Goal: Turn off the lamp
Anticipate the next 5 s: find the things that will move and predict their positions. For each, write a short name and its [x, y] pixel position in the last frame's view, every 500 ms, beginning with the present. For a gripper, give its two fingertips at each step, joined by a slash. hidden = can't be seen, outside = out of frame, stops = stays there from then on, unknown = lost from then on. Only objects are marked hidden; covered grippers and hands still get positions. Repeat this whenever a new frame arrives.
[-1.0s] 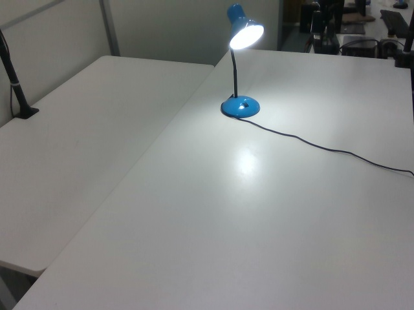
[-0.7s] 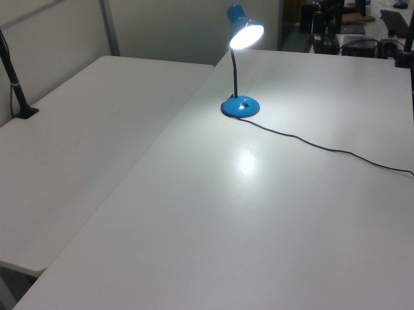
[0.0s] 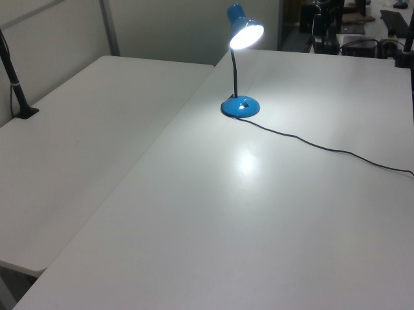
gripper: [331, 40]/[320, 49] [330, 44]/[321, 51] [319, 52]/[315, 55] [287, 72]/[286, 73] [267, 87]/[266, 87] [255, 102]/[254, 102] [250, 99]/[249, 99] [249, 98]/[248, 98] [250, 99]/[249, 100] [250, 103]/[249, 103] [249, 104]/[248, 105]

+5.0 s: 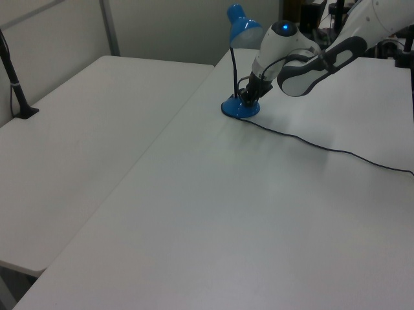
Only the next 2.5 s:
gripper: [249, 104]/[248, 105] [249, 104]/[248, 105] [249, 105]/[248, 106] [249, 105]/[247, 106] [267, 101]/[258, 105] [299, 83]/[281, 97]

